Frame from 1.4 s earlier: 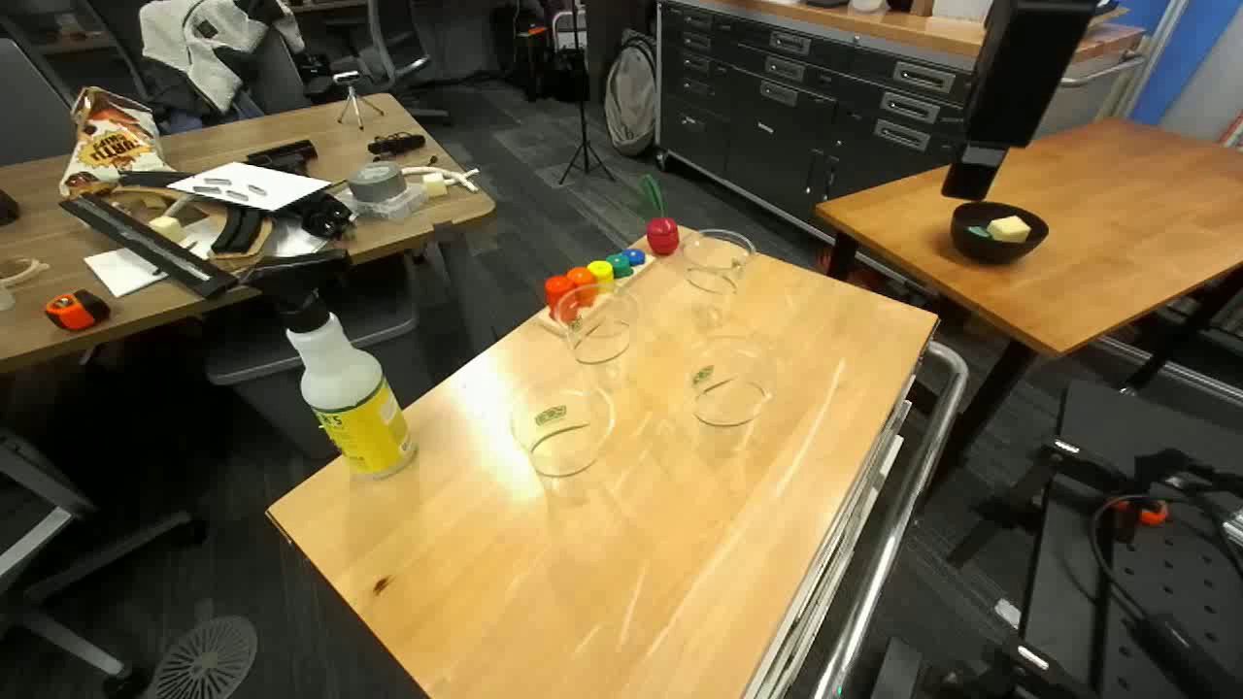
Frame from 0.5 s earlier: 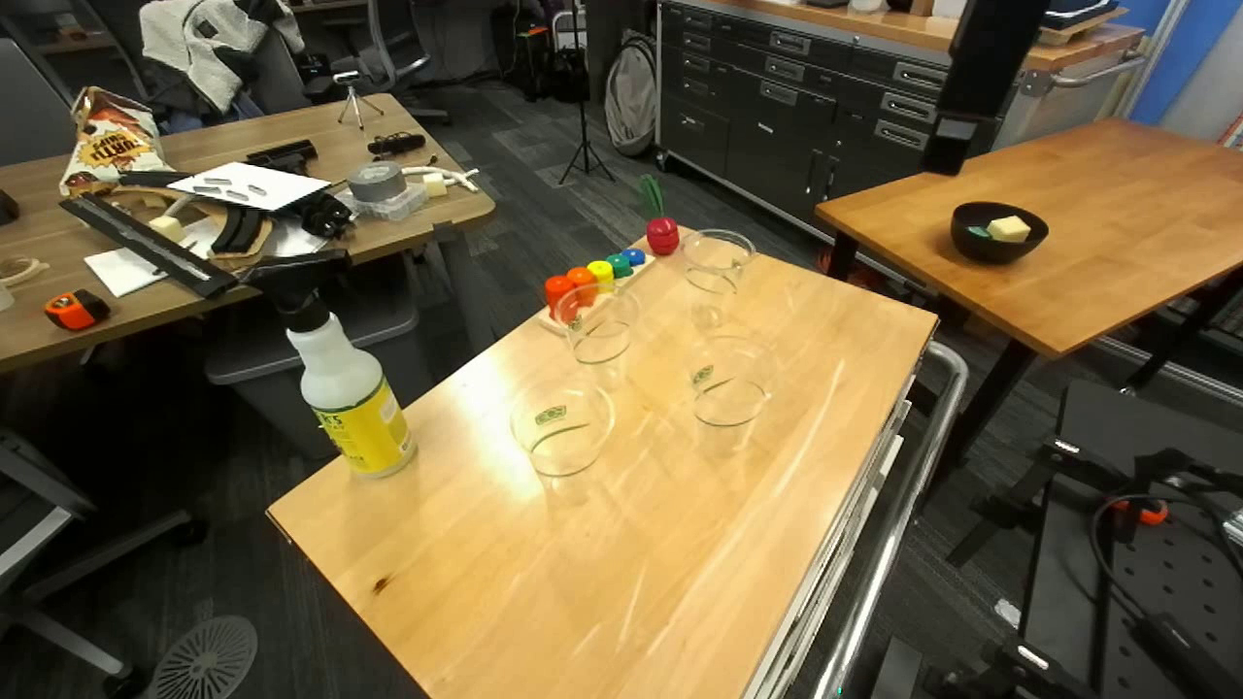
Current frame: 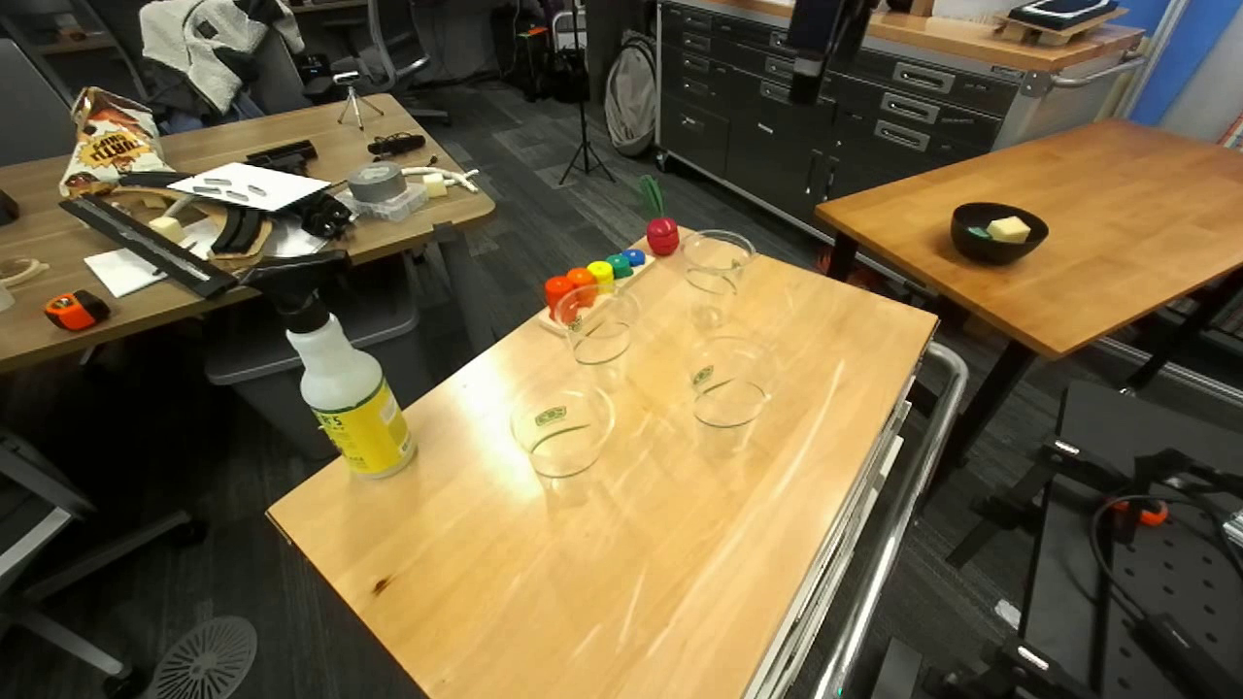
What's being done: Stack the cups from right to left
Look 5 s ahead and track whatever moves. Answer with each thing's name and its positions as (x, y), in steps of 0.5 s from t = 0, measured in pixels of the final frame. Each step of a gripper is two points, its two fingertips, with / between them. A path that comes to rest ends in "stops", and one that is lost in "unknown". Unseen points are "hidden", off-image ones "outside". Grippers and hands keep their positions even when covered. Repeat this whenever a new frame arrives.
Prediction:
clear plastic cup: (715, 278) (715, 278) (715, 278) (715, 278) (715, 278) (715, 278) (717, 277) (696, 239) (627, 192) (605, 244) (589, 283)
gripper: (840, 63)/(803, 106) (791, 131)/(766, 173) (783, 176)/(760, 215) (773, 213)/(745, 249) (761, 225)/(728, 258) (753, 242)/(736, 256) (741, 250)/(737, 253) (732, 210)/(729, 212) (636, 137)/(632, 137) (625, 199)/(622, 199) (618, 252)/(615, 252)

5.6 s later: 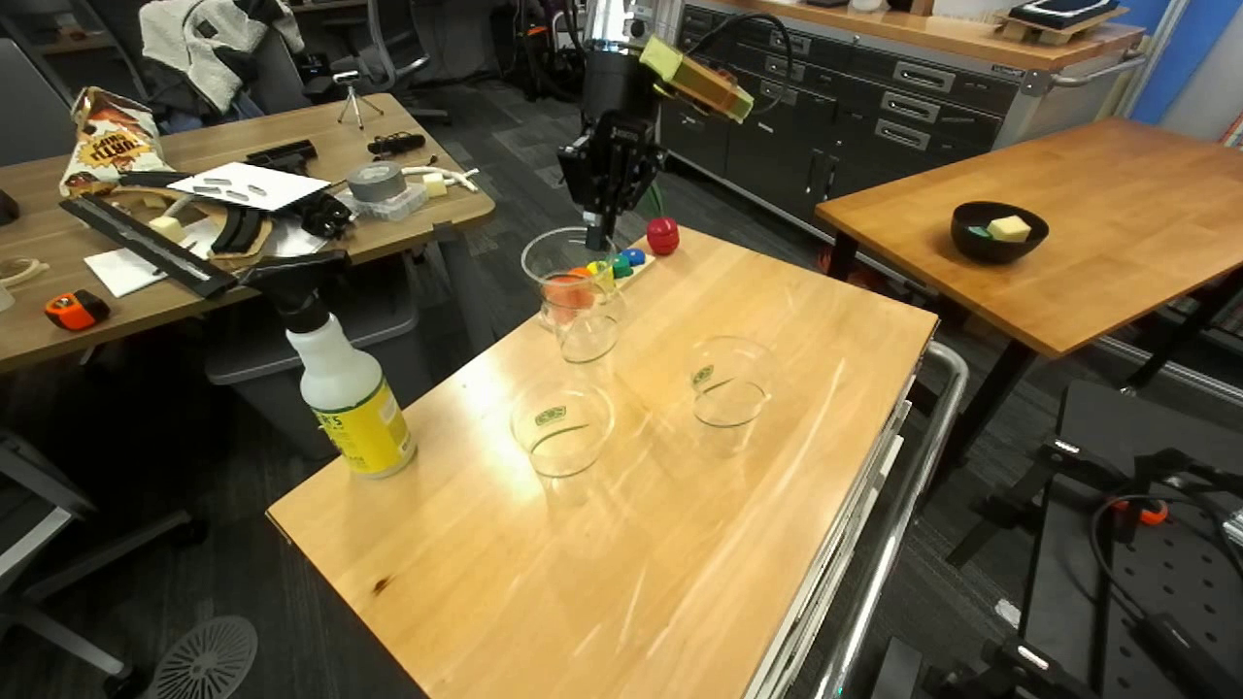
clear plastic cup: (577, 287) (581, 304) (585, 321) (587, 328) (587, 328) (587, 328) (585, 332) (595, 300) (620, 236) (665, 183) (716, 219)
clear plastic cup: (587, 336) (587, 338) (587, 339) (587, 340) (587, 340) (587, 340) (587, 342) (597, 310) (621, 246) (665, 195) (715, 231)
gripper: (602, 255)/(598, 255) (626, 249)/(600, 255) (657, 236)/(624, 269) (647, 245)/(606, 281) (654, 266)/(612, 302) (633, 298)/(603, 322) (617, 322)/(612, 326) (626, 304)/(622, 306) (646, 202)/(641, 204) (703, 146)/(698, 148) (757, 207)/(752, 209)

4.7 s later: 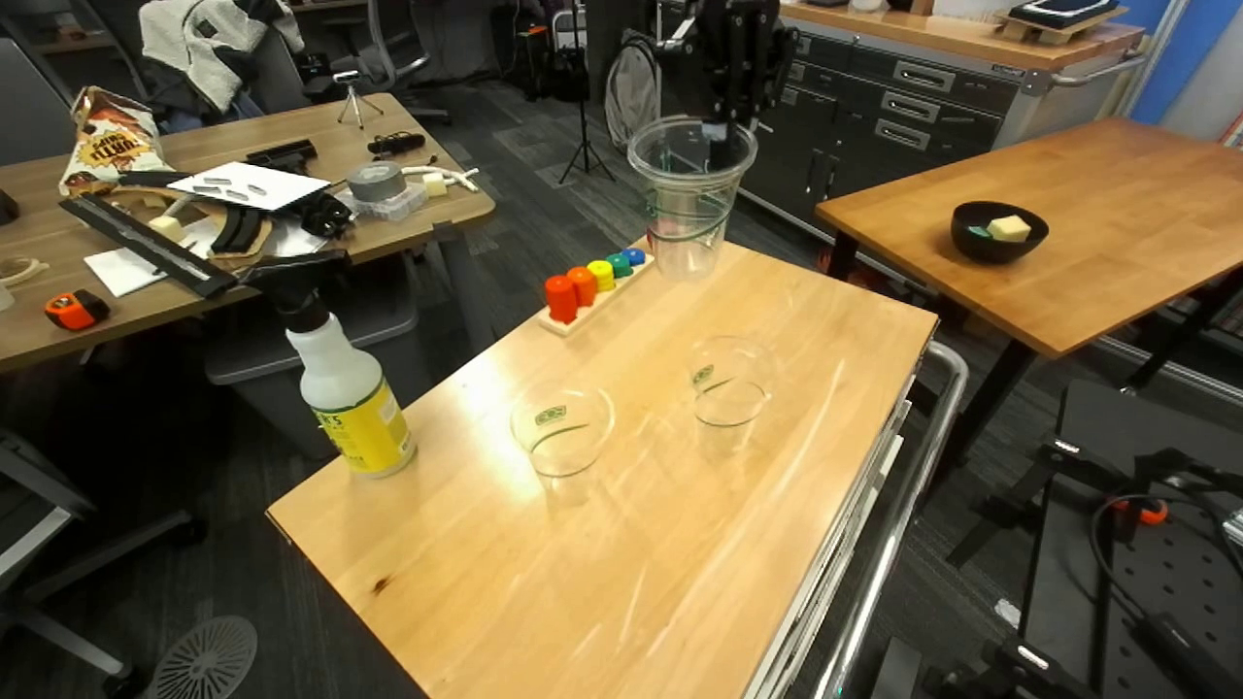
clear plastic cup: (689, 188) (739, 246) (741, 274) (738, 306) (734, 344) (730, 379) stops
clear plastic cup: (689, 200) (737, 258) (739, 285) (736, 317) (732, 354) (728, 388) stops
gripper: (730, 171)/(725, 173) (778, 232)/(773, 234) (776, 258)/(772, 260) (771, 288)/(767, 290) (778, 306)/(774, 308) (784, 285)/(752, 307) (798, 232)/(752, 279) (795, 271)/(744, 313) (792, 291)/(743, 330) (792, 304)/(748, 344) (796, 327)/(762, 370)

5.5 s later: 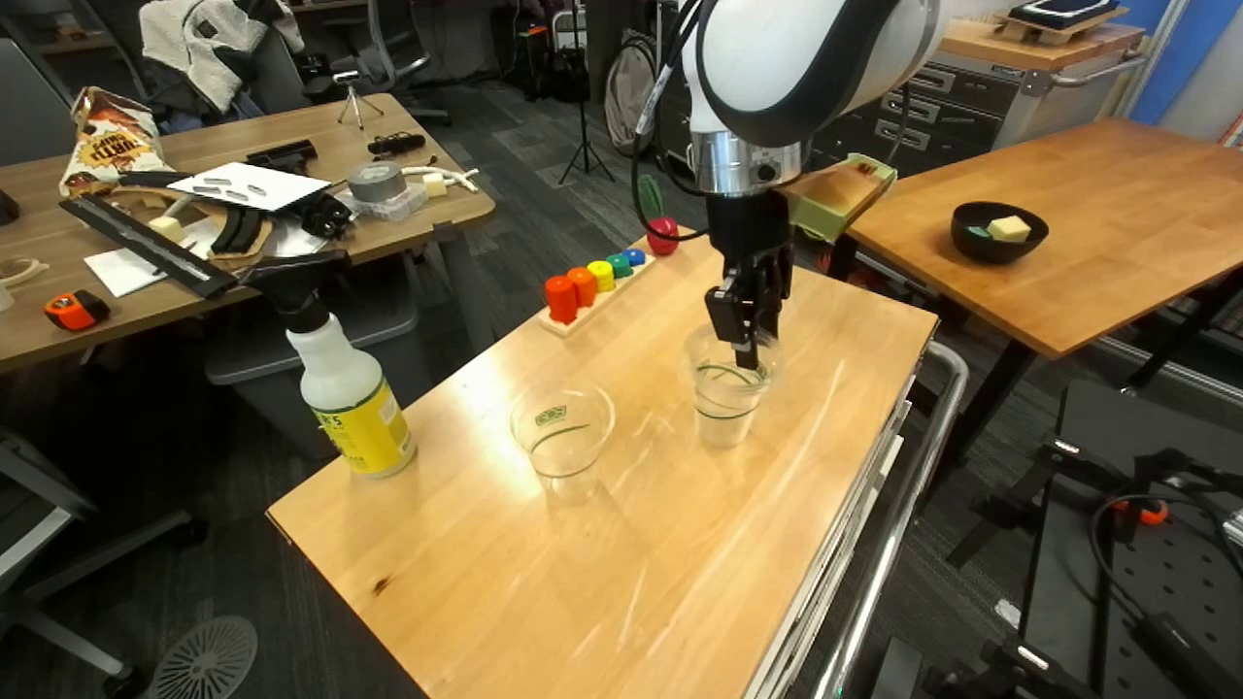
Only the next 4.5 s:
clear plastic cup: (730, 379) (723, 366) (712, 323) (644, 243) (593, 284) (553, 329) (555, 354) (572, 383) (576, 406) (579, 421)
clear plastic cup: (728, 388) (723, 374) (714, 330) (646, 252) (595, 295) (555, 340) (557, 364) (574, 393) (577, 415) (579, 429)
clear plastic cup: (728, 394) (723, 380) (714, 338) (646, 260) (595, 302) (555, 348) (557, 371) (574, 400) (577, 421) (579, 435)
gripper: (768, 347)/(749, 370) (745, 345)/(742, 349) (744, 313)/(741, 316) (682, 225)/(677, 228) (612, 269)/(606, 270) (593, 312)/(587, 315) (594, 328)/(589, 331) (610, 357)/(605, 360) (608, 353)/(574, 376) (573, 231)/(504, 273)

